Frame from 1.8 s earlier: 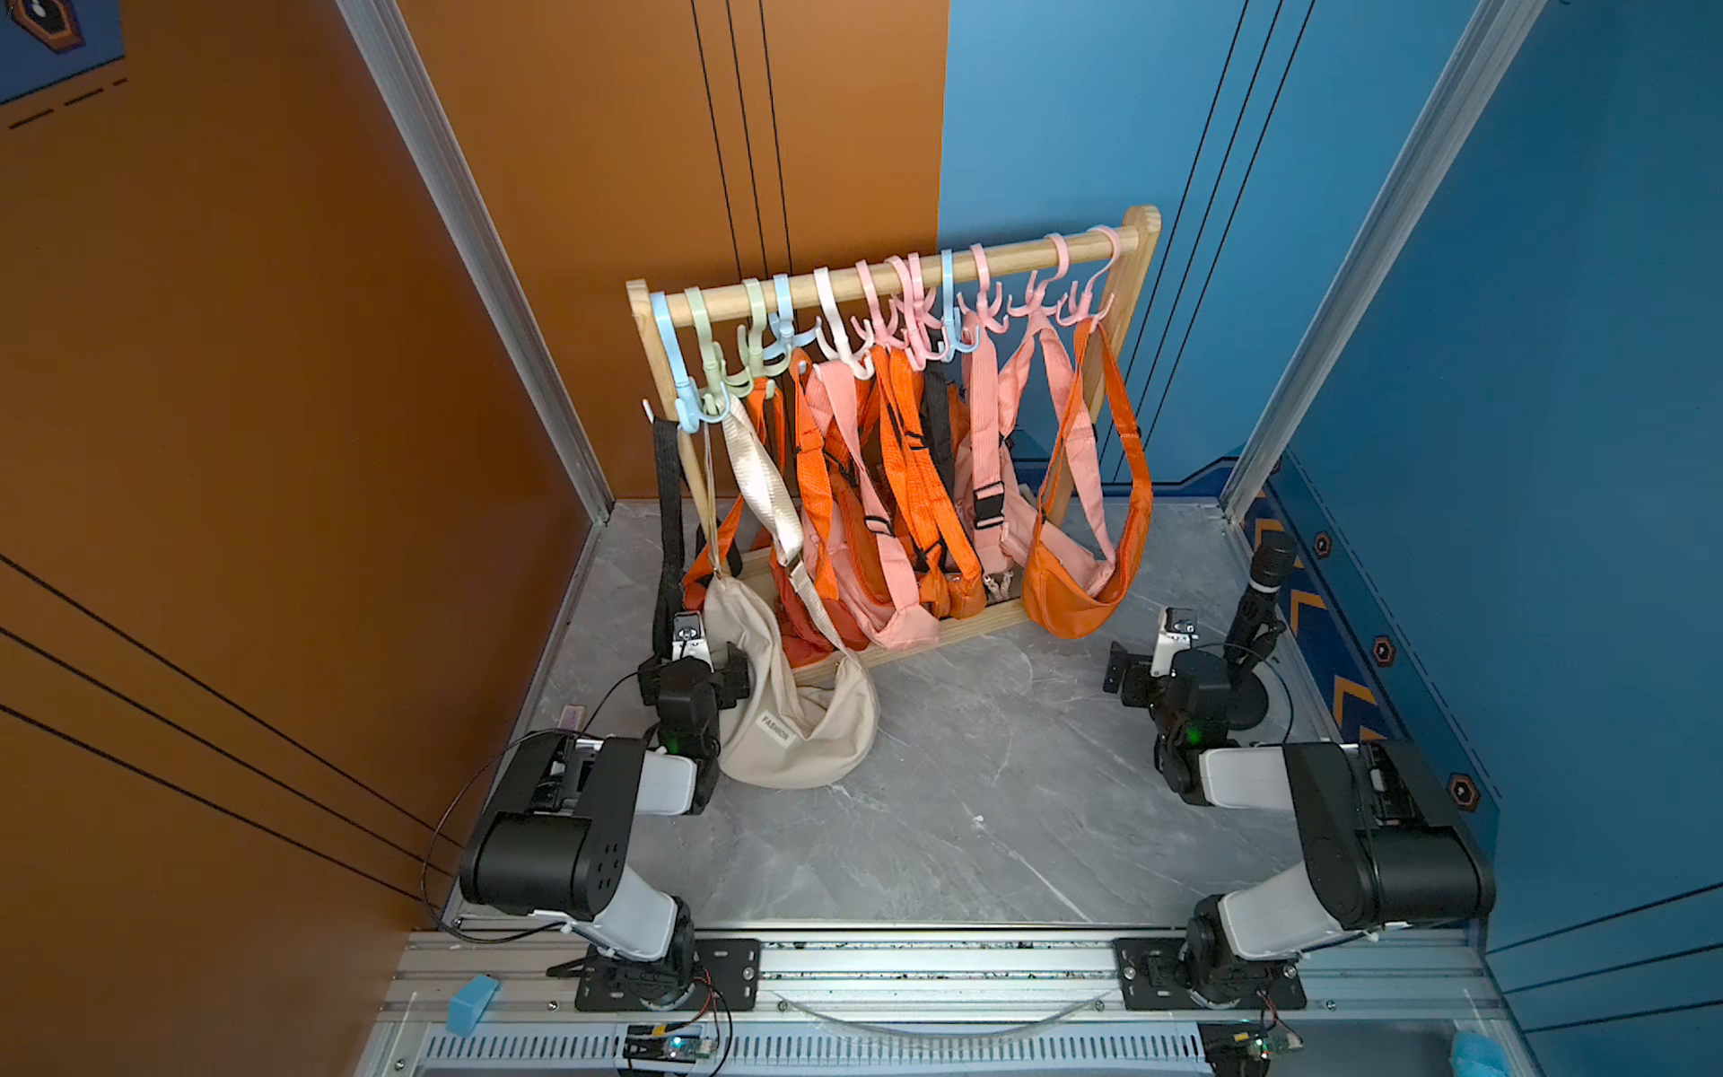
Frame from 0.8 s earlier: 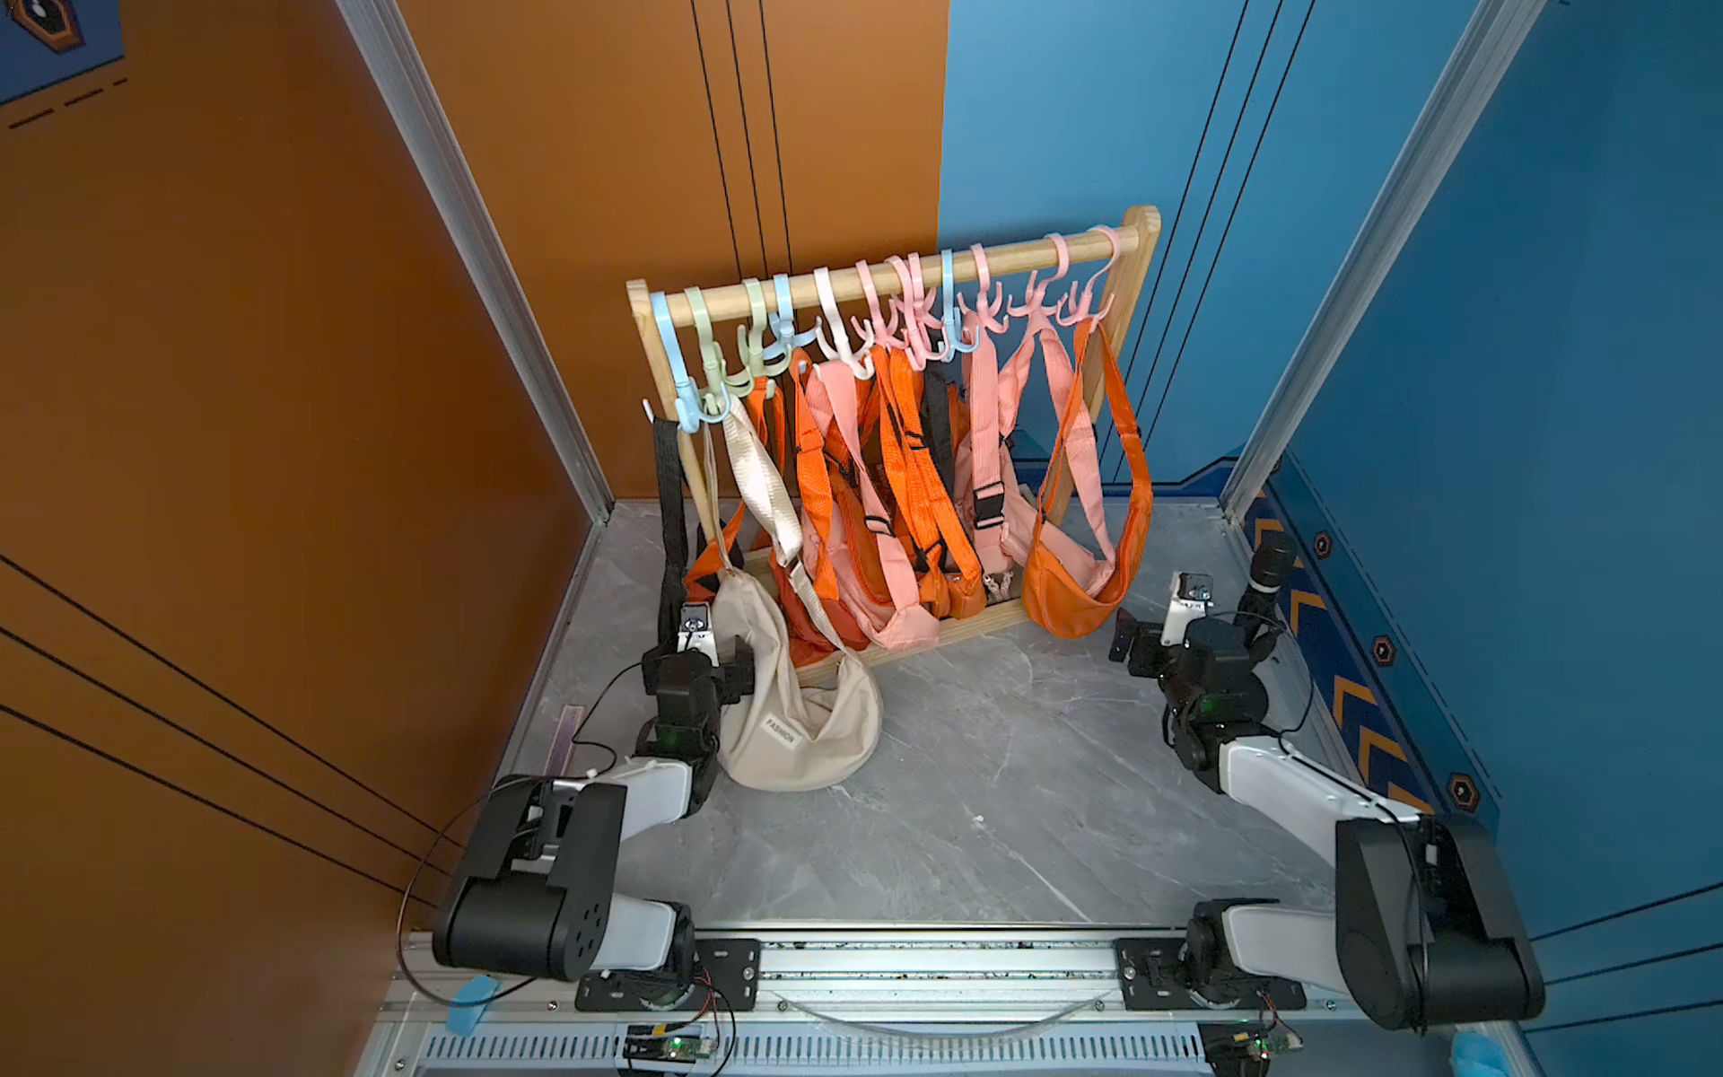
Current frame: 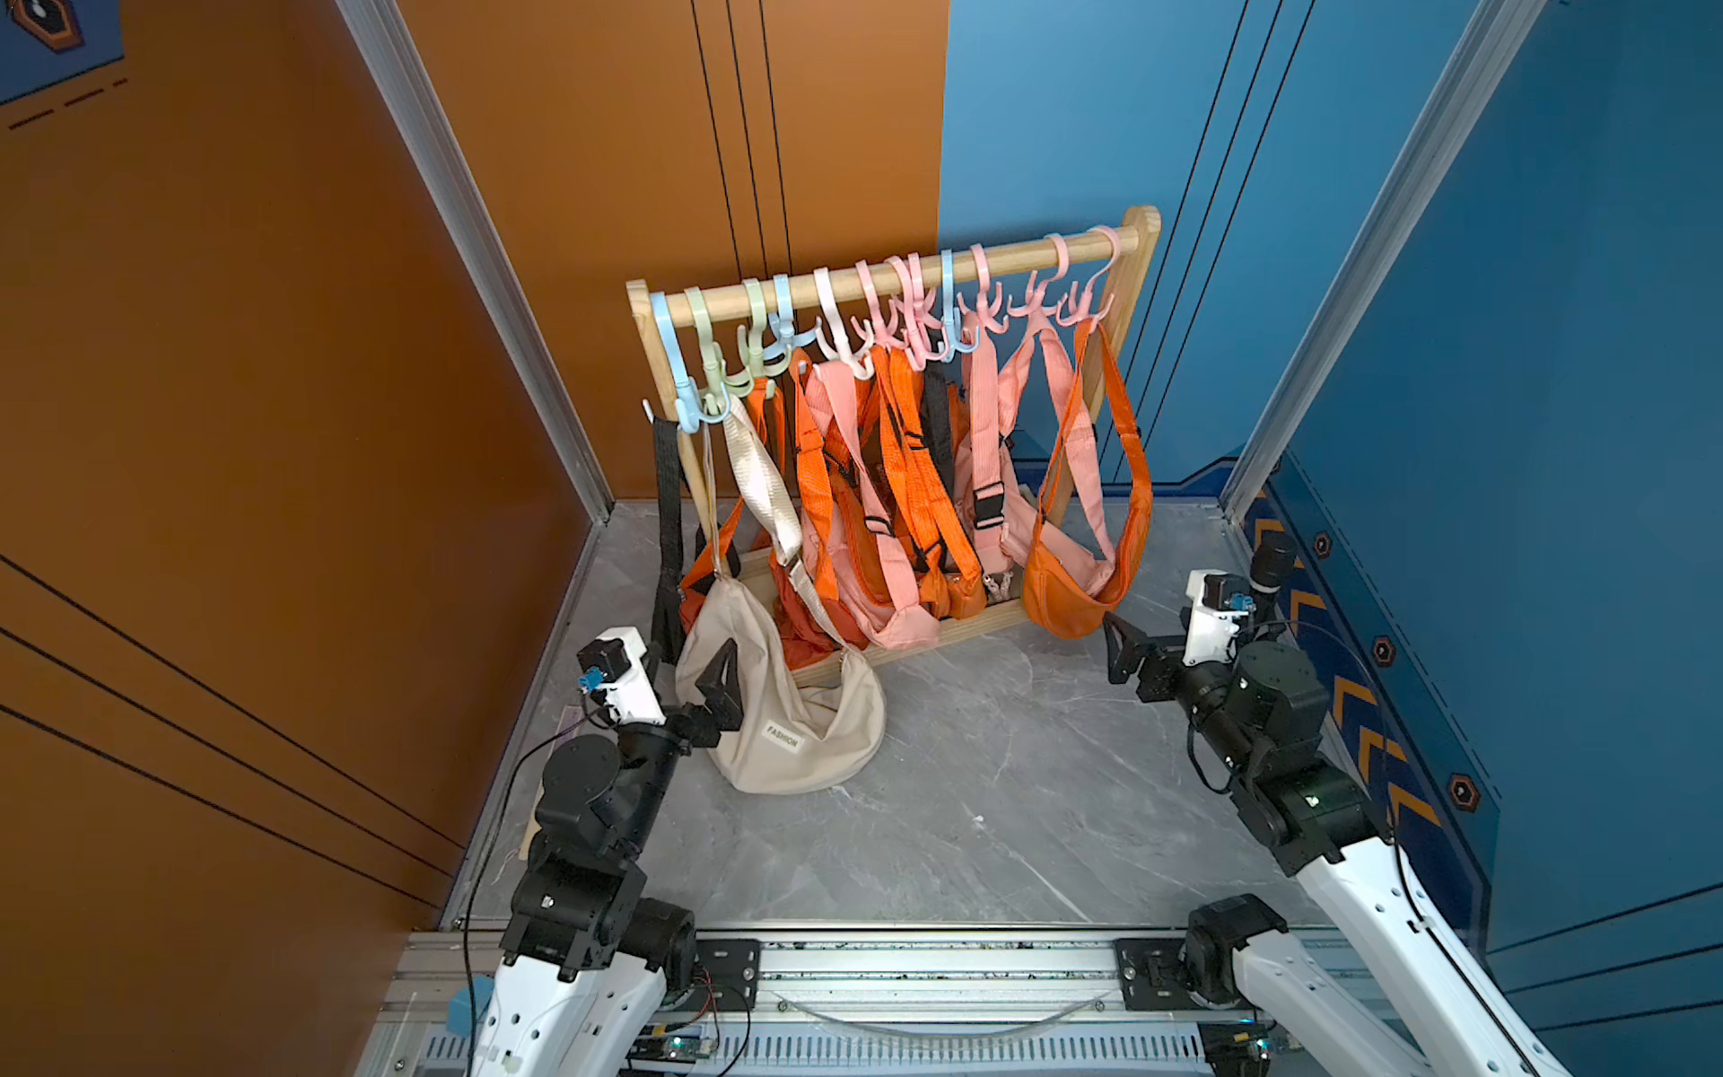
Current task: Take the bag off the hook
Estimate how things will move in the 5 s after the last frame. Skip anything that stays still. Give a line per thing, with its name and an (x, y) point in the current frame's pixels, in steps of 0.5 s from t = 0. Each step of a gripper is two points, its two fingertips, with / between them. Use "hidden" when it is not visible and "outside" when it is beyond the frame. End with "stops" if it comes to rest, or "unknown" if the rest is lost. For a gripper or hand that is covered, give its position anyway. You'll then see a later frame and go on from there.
beige shoulder bag: (775, 679) (775, 679) (775, 679) (775, 679) (771, 663) (765, 647) (758, 633) stops
left gripper: (641, 646)/(732, 638) (684, 617)/(773, 619) (654, 574)/(732, 568) (652, 535)/(722, 525) (660, 503)/(718, 495) (664, 485)/(713, 477) (665, 476)/(709, 466) (677, 505)/(730, 497) (693, 548)/(760, 544) (764, 545)/(831, 545) (871, 510)/(928, 515)
right gripper: (1107, 614)/(1195, 614) (1101, 622)/(1190, 617) (1063, 630)/(1143, 617) (1043, 637)/(1117, 617) (1033, 640)/(1106, 617) (1019, 643)/(1092, 618) (1012, 644)/(1085, 619) (1024, 631)/(1098, 610) (1041, 615)/(1116, 597) (1062, 580)/(1131, 568) (1086, 533)/(1146, 526)

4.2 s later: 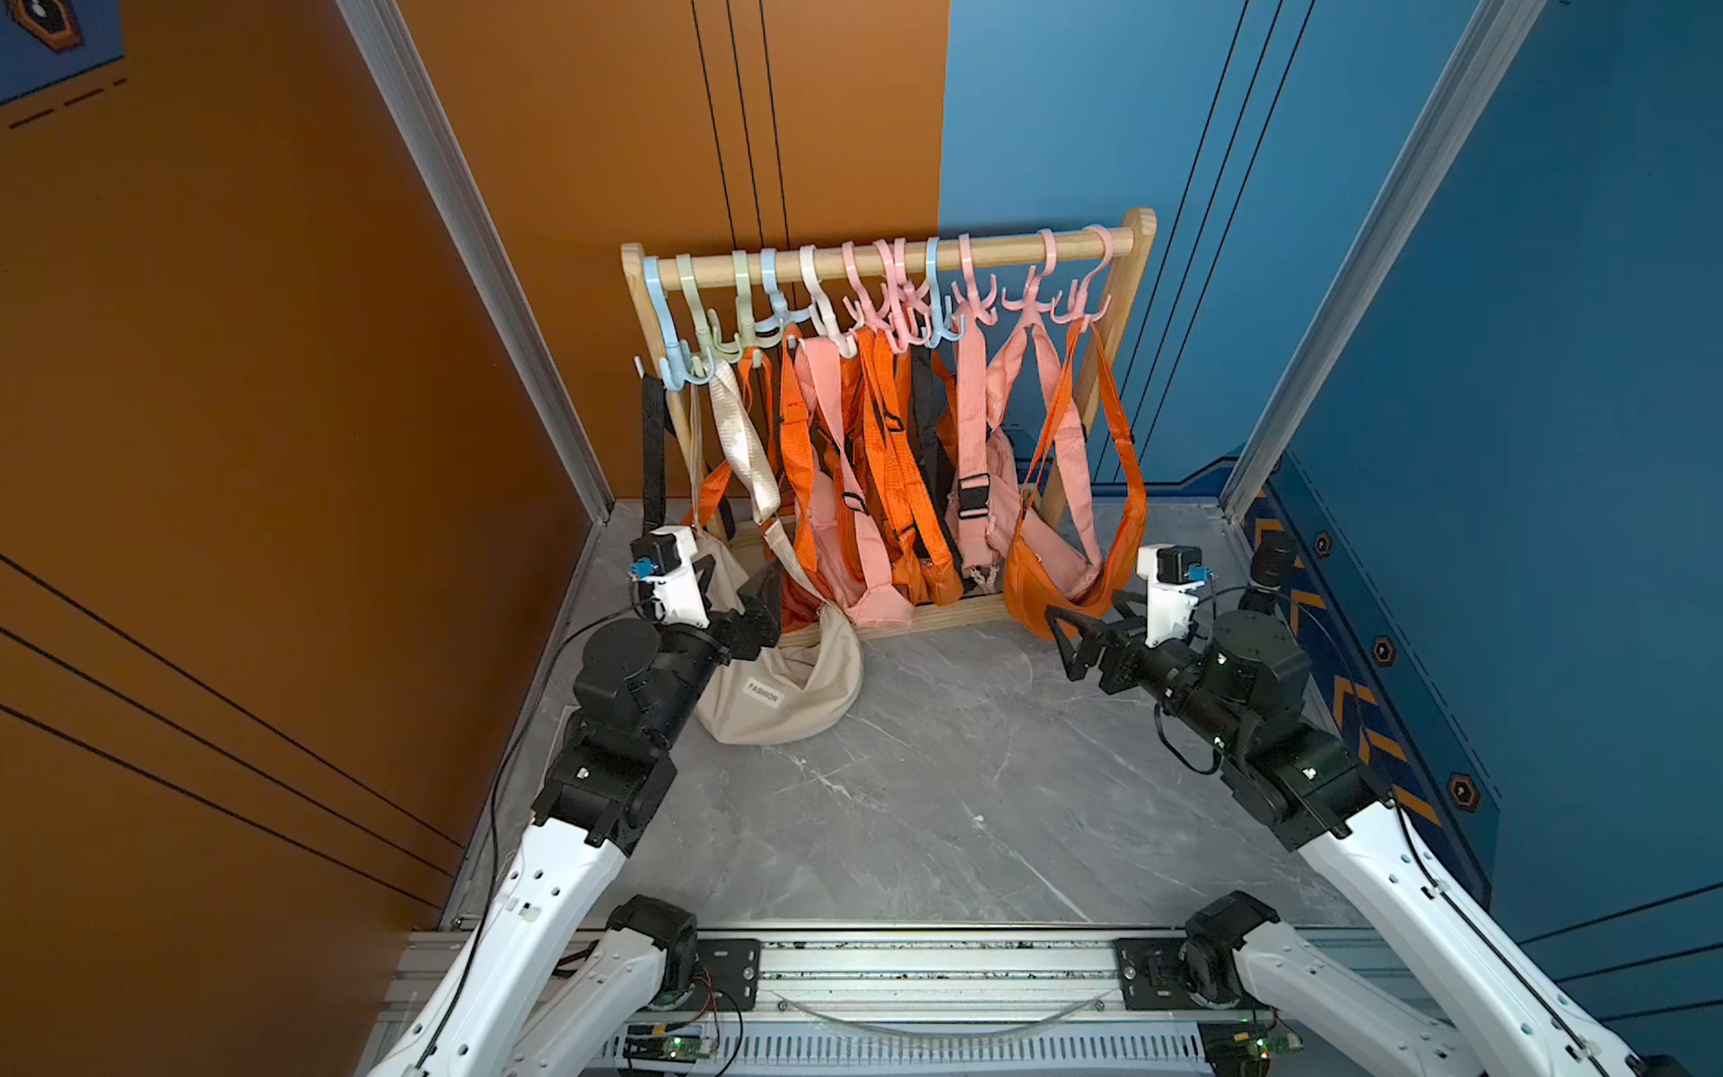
left gripper: (700, 565)/(773, 563) (807, 531)/(870, 533) (913, 496)/(967, 503) (1003, 466)/(1049, 475) (1015, 452)/(1053, 460) (1022, 452)/(1053, 460) (1027, 454)/(1051, 463) (1033, 457)/(1046, 463) stops
right gripper: (1047, 609)/(1123, 592) (1071, 561)/(1137, 551) (1095, 514)/(1151, 510) (1112, 471)/(1158, 470) (1105, 449)/(1144, 446) (1099, 442)/(1135, 437) (1098, 435)/(1131, 430) (1092, 457)/(1124, 447) (1101, 477)/(1123, 468) (1112, 475)/(1126, 467) (1123, 452)/(1139, 447)

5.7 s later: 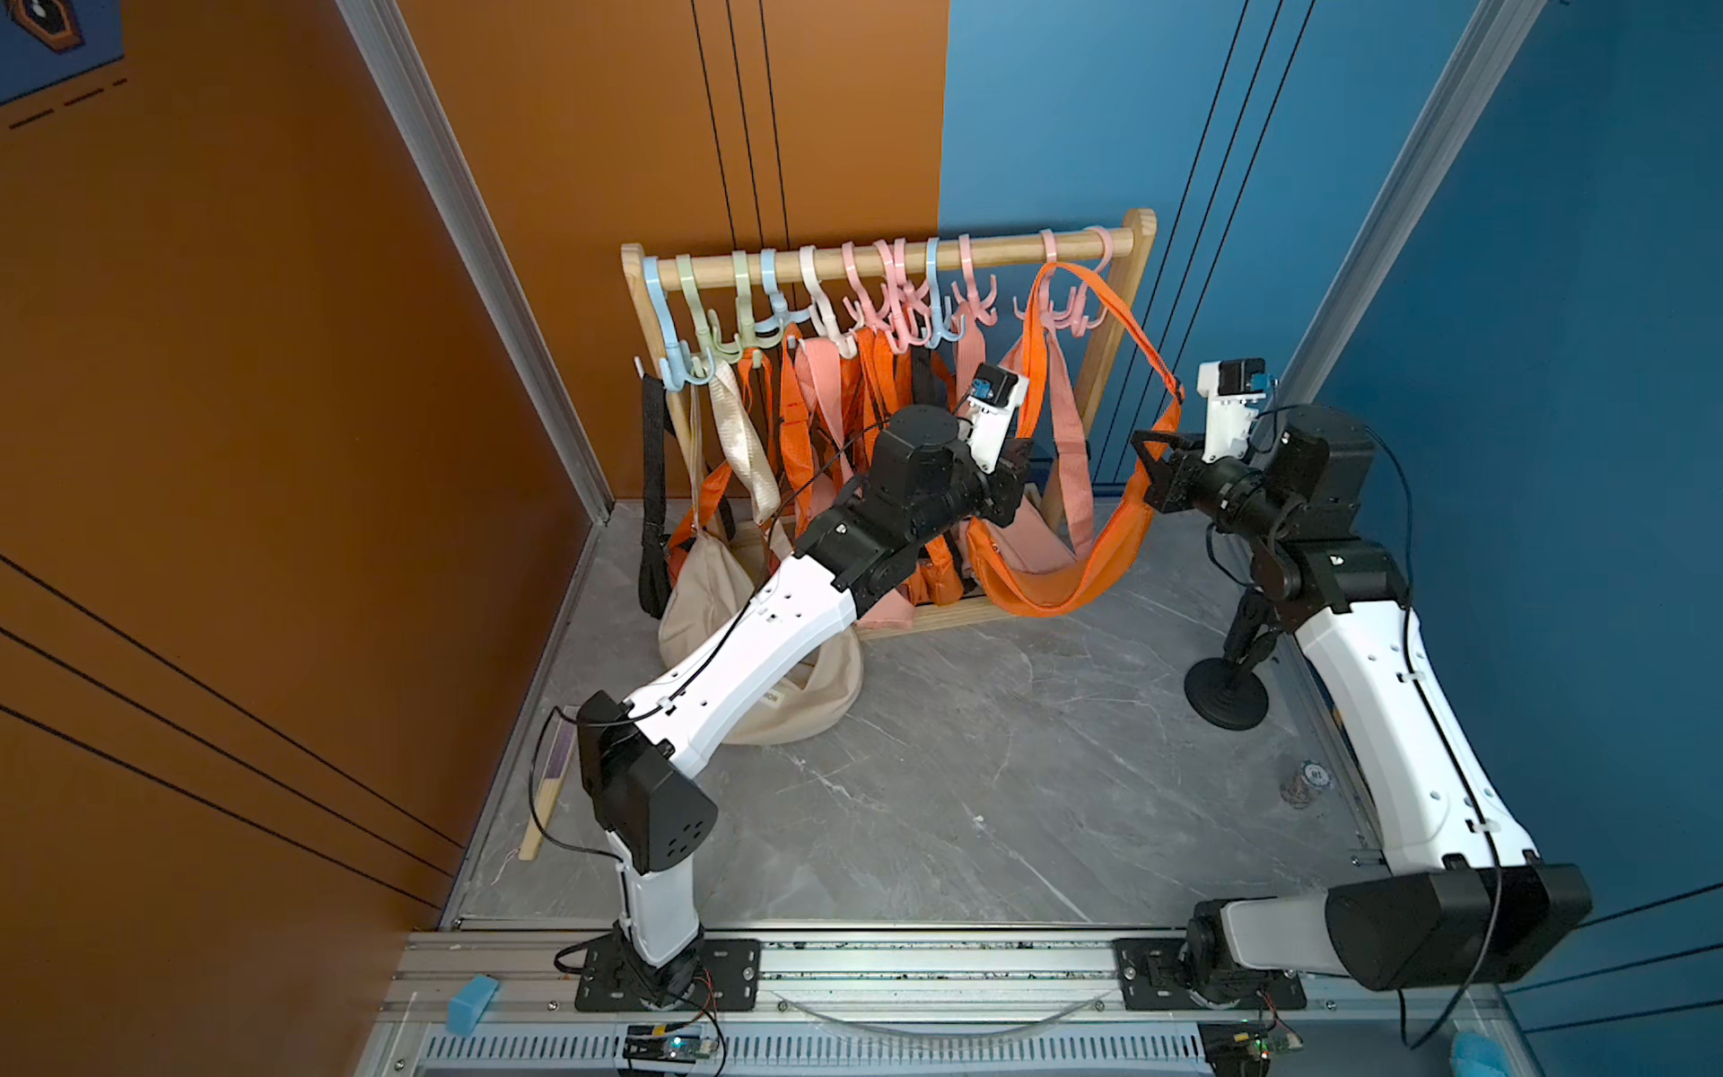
orange crescent bag: (1080, 498) (1107, 600) (1152, 711) (1134, 778) (1110, 784) (1091, 781) stops
left gripper: (1018, 447)/(1028, 452) (1020, 538)/(1031, 544) (1037, 711)/(1044, 724) (1020, 722)/(1029, 733) (1021, 676)/(1032, 684) (1021, 658)/(1033, 667) (1020, 656)/(1041, 670) (1003, 646)/(1044, 665) (947, 642)/(1009, 660) (838, 655)/(916, 670) (757, 670)/(846, 682)
right gripper: (1136, 442)/(1155, 439) (1193, 538)/(1214, 538) (1255, 681)/(1271, 676) (1239, 731)/(1255, 725) (1194, 725)/(1210, 717) (1180, 701)/(1196, 693) (1183, 688)/(1207, 680) (1180, 667)/(1225, 660) (1147, 618)/(1208, 614) (1089, 540)/(1149, 538) (1061, 480)/(1107, 476)

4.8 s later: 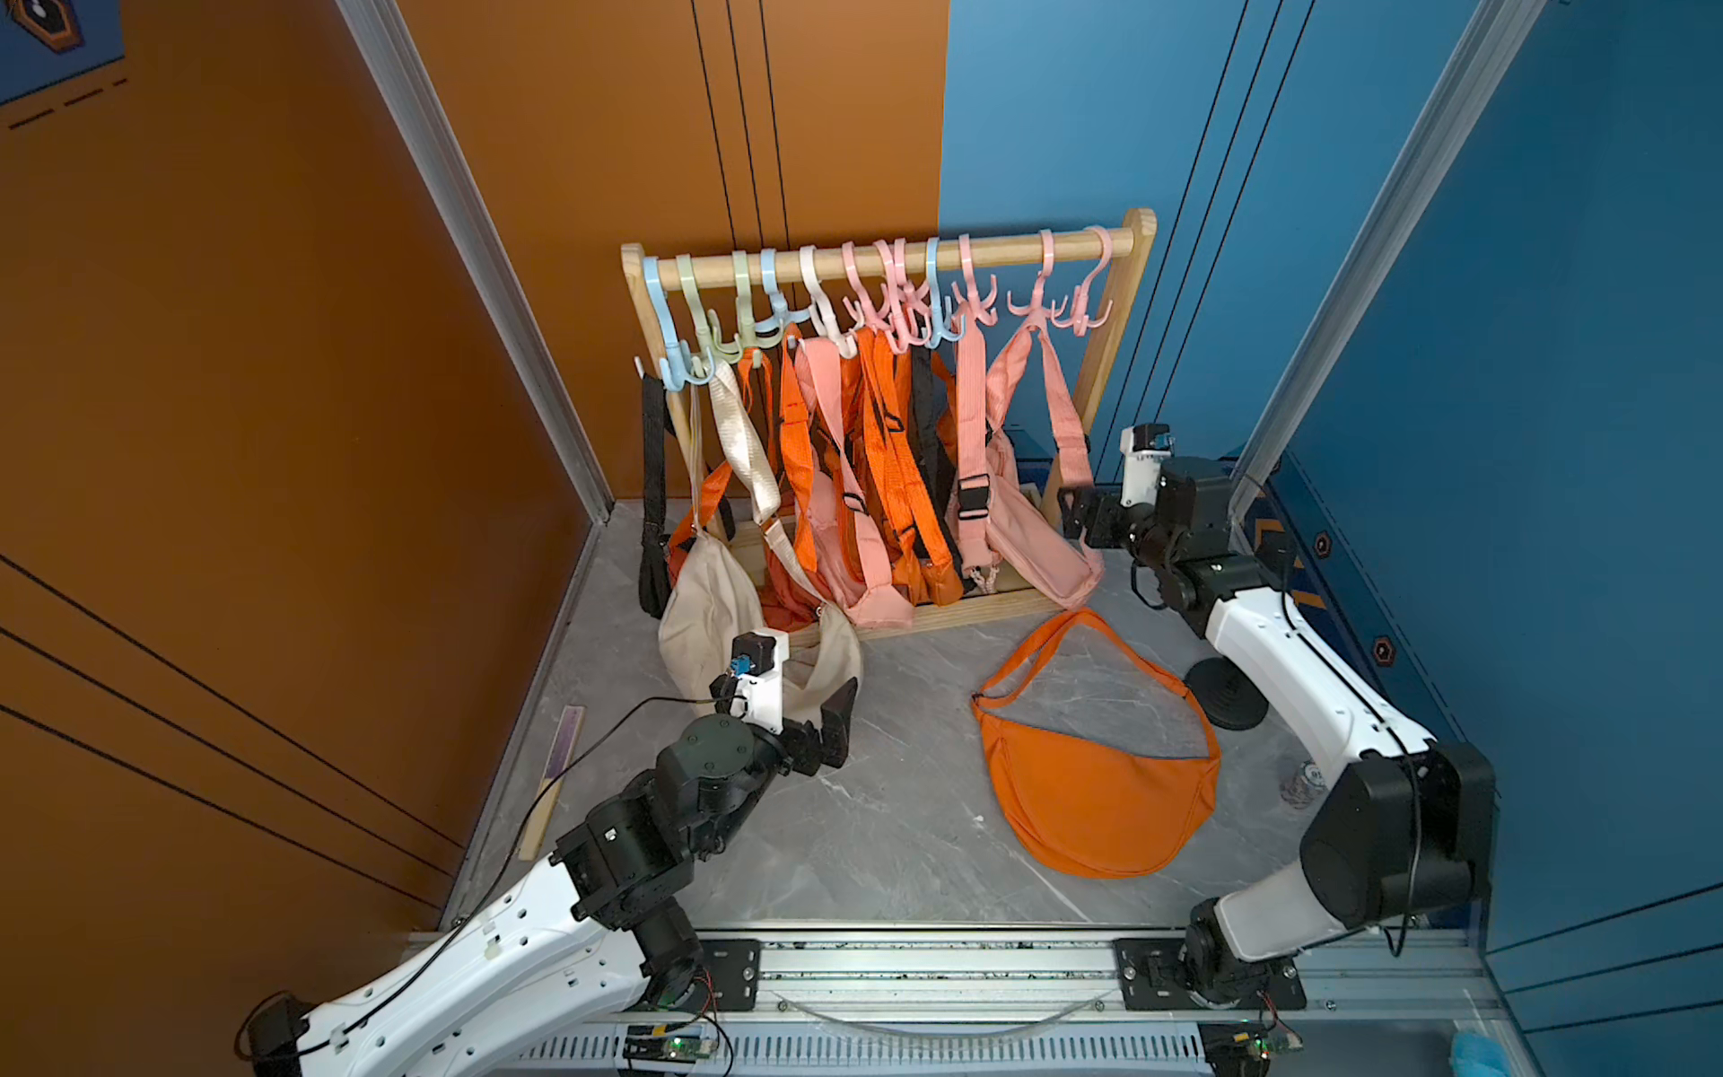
pink waist bag: (1042, 501) (1042, 501) (1044, 506) (1063, 508) (1072, 510) (1065, 512) (1059, 514) (1058, 513) (1059, 505) (1063, 490) (1066, 474)
left gripper: (767, 665)/(856, 679) (740, 679)/(832, 687) (783, 638)/(864, 646) (900, 524)/(964, 533) (977, 444)/(1030, 455) (997, 417)/(1048, 427) (1016, 390)/(1065, 399) (1028, 377)/(1061, 384) stops
right gripper: (1063, 493)/(1115, 490) (1058, 460)/(1096, 455) (1090, 474)/(1104, 468) (1122, 469)/(1136, 463) (1136, 468)/(1150, 462) (1123, 473)/(1136, 468) (1109, 478)/(1123, 473) (1105, 481)/(1118, 475) (1106, 475)/(1120, 469) (1113, 457)/(1128, 451) (1120, 439)/(1136, 433)

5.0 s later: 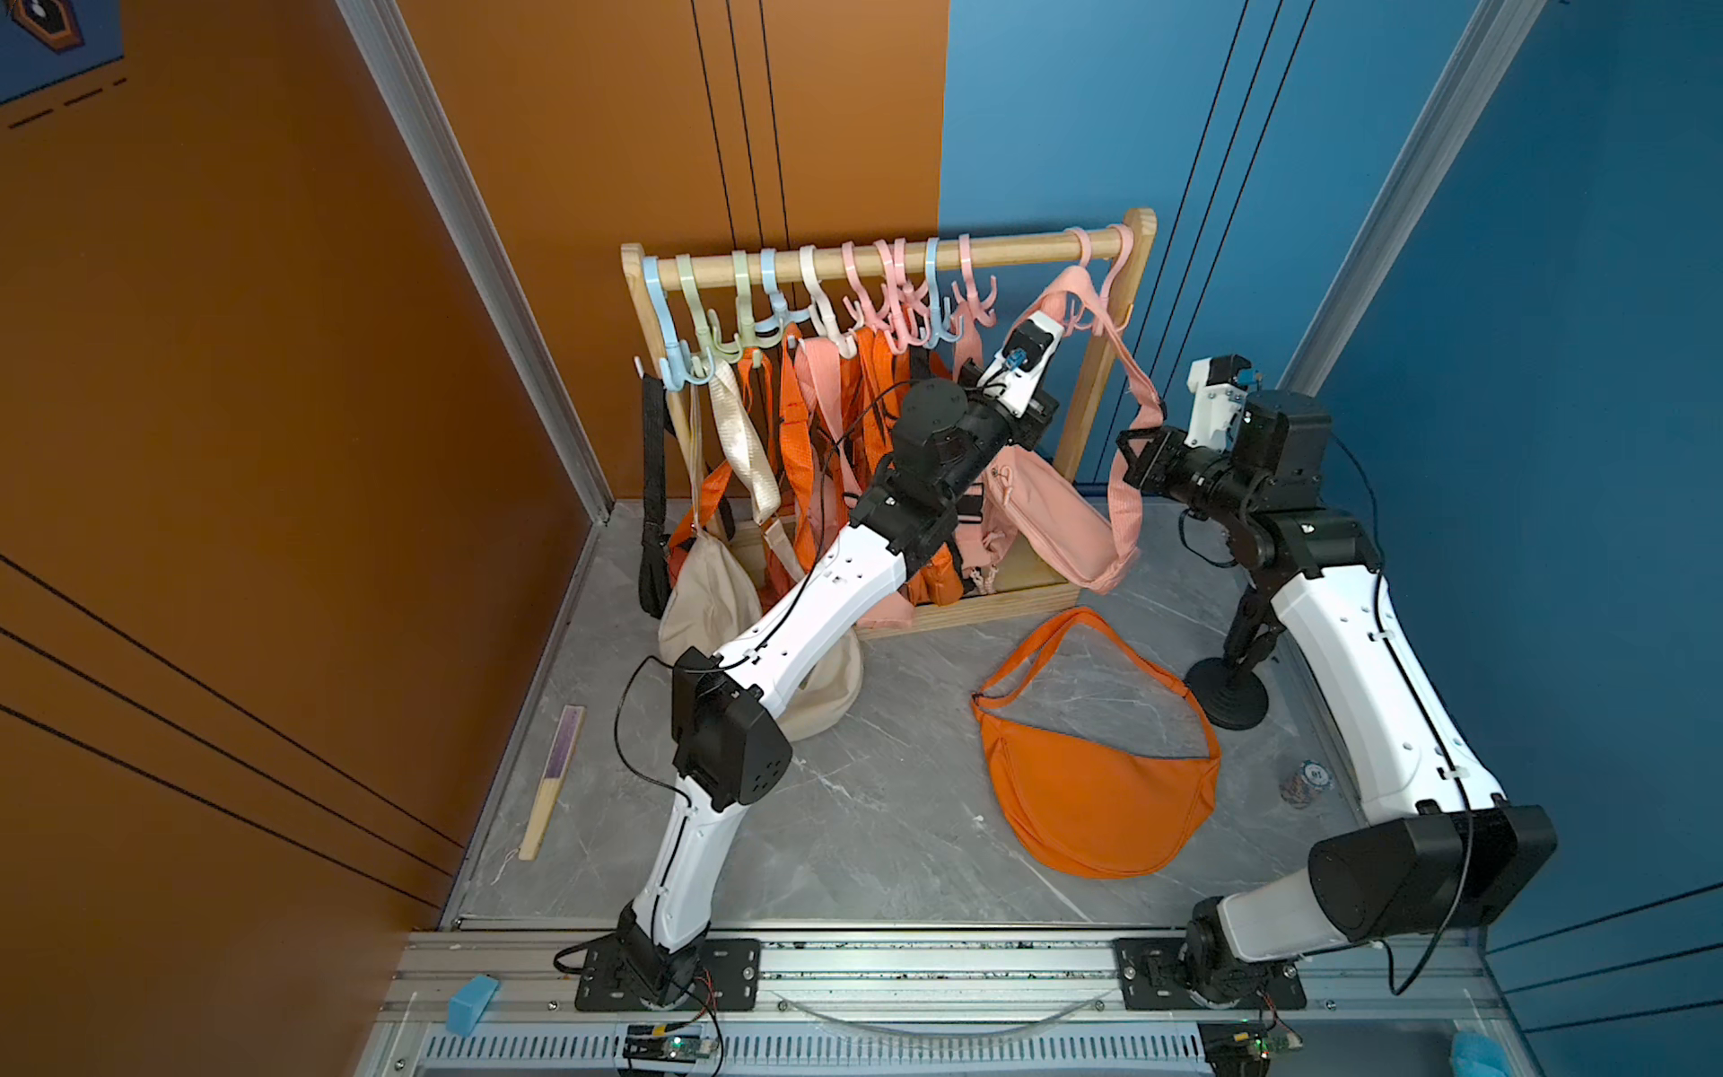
pink waist bag: (1066, 474) (1082, 561) (1098, 648) (1089, 737) (1076, 809) (1044, 782) (1026, 760) (1018, 747) (1028, 733) (1041, 720) (1042, 715)
left gripper: (1037, 380)/(1050, 388) (1014, 479)/(1027, 488) (992, 578)/(1003, 588) (975, 691)/(988, 702) (961, 756)/(975, 765) (939, 723)/(950, 733) (949, 681)/(960, 690) (985, 643)/(996, 651) (1013, 618)/(1024, 626) (1025, 612)/(1038, 620) (1019, 604)/(1055, 617)
right gripper: (1120, 439)/(1136, 433) (1155, 511)/(1172, 508) (1191, 583)/(1207, 583) (1205, 682)/(1223, 677) (1203, 755)/(1226, 744) (1153, 722)/(1173, 715) (1131, 676)/(1147, 671) (1121, 663)/(1134, 655) (1117, 650)/(1131, 642) (1130, 644)/(1146, 633) (1132, 624)/(1167, 618)

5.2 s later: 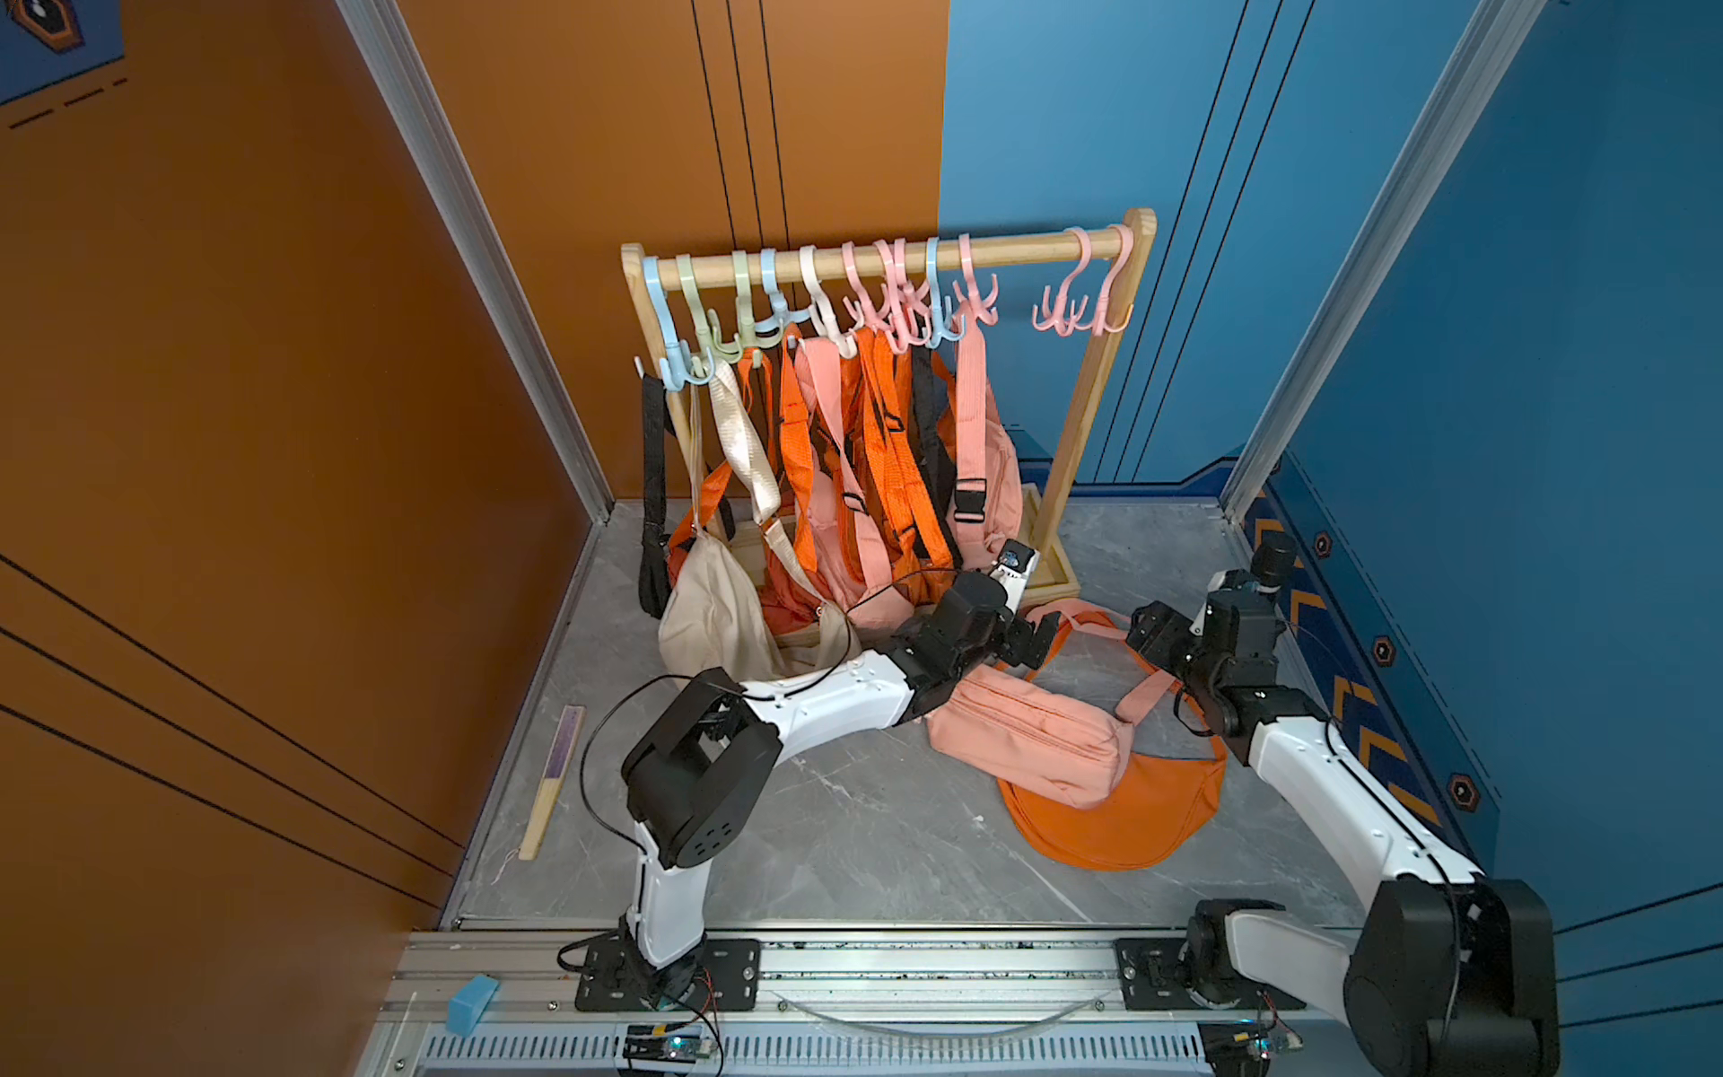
left gripper: (1015, 600)/(1063, 617) (969, 544)/(1023, 557) (959, 489)/(1009, 498) (963, 442)/(1007, 448) (971, 441)/(1000, 446) (952, 428)/(971, 434) (928, 421)/(942, 426) (922, 433)/(936, 438) (949, 441)/(973, 448) (967, 437)/(1002, 442) (964, 428)/(1002, 431)
right gripper: (1133, 614)/(1176, 611) (1124, 616)/(1186, 620) (1114, 626)/(1183, 631) (1105, 637)/(1177, 640) (1087, 631)/(1158, 634) (1051, 573)/(1116, 573) (1012, 510)/(1069, 507) (976, 456)/(1029, 451) (989, 472)/(1039, 466) (1007, 508)/(1054, 503) (1004, 520)/(1053, 514)

